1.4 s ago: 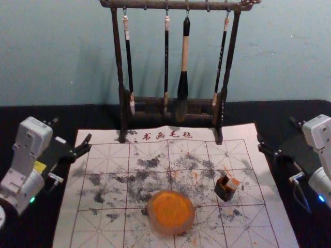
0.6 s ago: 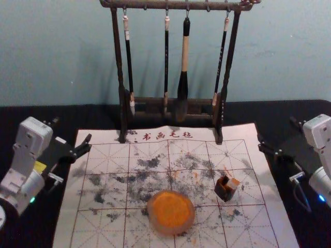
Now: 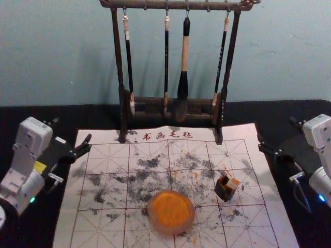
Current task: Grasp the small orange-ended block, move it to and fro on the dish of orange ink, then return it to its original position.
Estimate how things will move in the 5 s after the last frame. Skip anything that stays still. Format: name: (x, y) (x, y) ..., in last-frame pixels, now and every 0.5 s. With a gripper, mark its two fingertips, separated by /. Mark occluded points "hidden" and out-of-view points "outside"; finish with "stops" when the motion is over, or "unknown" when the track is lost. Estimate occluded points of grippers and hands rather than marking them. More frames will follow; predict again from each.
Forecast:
robot's right gripper: (261, 135)/(290, 118) (261, 135)/(290, 118) (262, 133)/(292, 117) (264, 139)/(293, 121) (249, 174)/(274, 147) (237, 191)/(258, 163) (235, 195)/(254, 168) (231, 195)/(250, 169) (228, 191)/(246, 166) (225, 192)/(243, 167) (225, 191)/(243, 166)

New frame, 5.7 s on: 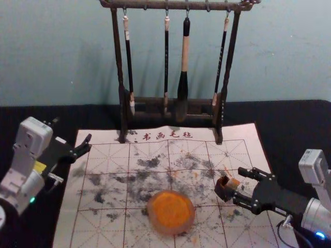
small orange ink block: (230, 187) (232, 185) (232, 185) (233, 177) (234, 162) (230, 156) (218, 164) (204, 183) (193, 198) (183, 211) (177, 212)
robot's right gripper: (227, 187)/(239, 170) (232, 181)/(236, 176) (234, 180)/(236, 177) (234, 176)/(236, 173) (237, 160)/(239, 157) (235, 149)/(238, 146) (221, 158)/(223, 155) (205, 176)/(207, 173) (191, 194)/(192, 190) (183, 204)/(183, 200) (175, 205)/(175, 201)

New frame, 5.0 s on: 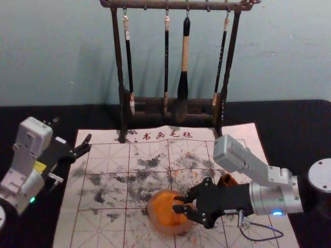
small orange ink block: (177, 212) (172, 211) (174, 205) (175, 199) (179, 203) (181, 212) (176, 214) (171, 209) (172, 203) (181, 201) (185, 204)
robot's right gripper: (175, 205)/(175, 201) (168, 204)/(169, 200) (166, 197)/(166, 194) (171, 190)/(172, 187) (179, 196)/(180, 192) (179, 206)/(180, 202) (173, 209)/(173, 205) (167, 204)/(168, 200) (167, 194)/(168, 190) (179, 189)/(180, 185) (184, 197)/(185, 193)

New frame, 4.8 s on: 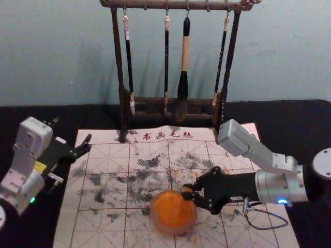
small orange ink block: (186, 199) (185, 210) (178, 214) (179, 206) (179, 198) (179, 199) (179, 207) (178, 212) (174, 203) (179, 197) (181, 201)
robot's right gripper: (183, 192)/(184, 188) (182, 203)/(183, 199) (175, 208)/(176, 204) (170, 203)/(170, 199) (172, 190)/(173, 187) (181, 189)/(182, 185) (182, 200)/(182, 196) (176, 206)/(176, 203) (171, 197)/(172, 194) (176, 190)/(177, 186) (181, 195)/(182, 192)

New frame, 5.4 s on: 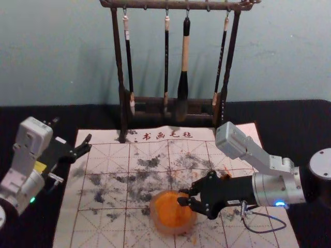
small orange ink block: (182, 205) (200, 189) (219, 174) (233, 162) (234, 169) (232, 175) (229, 181) (227, 184) stops
robot's right gripper: (179, 198)/(180, 194) (186, 184)/(187, 181) (217, 161)/(218, 158) (234, 154)/(236, 151) (234, 161)/(236, 158) (231, 168)/(233, 165) (228, 174)/(229, 171) (226, 178)/(227, 175) (225, 178)/(226, 176) (225, 179)/(226, 176) (223, 182)/(227, 173)

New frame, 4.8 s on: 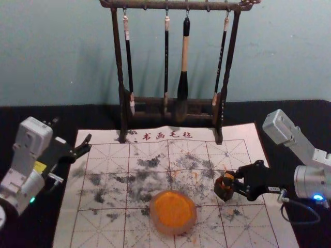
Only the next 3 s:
robot's right gripper: (225, 179)/(227, 175) (220, 185)/(228, 170) (218, 190)/(231, 165) (219, 175)/(234, 150) (258, 132)/(288, 118) (281, 148)/(315, 138) (281, 148)/(315, 138)

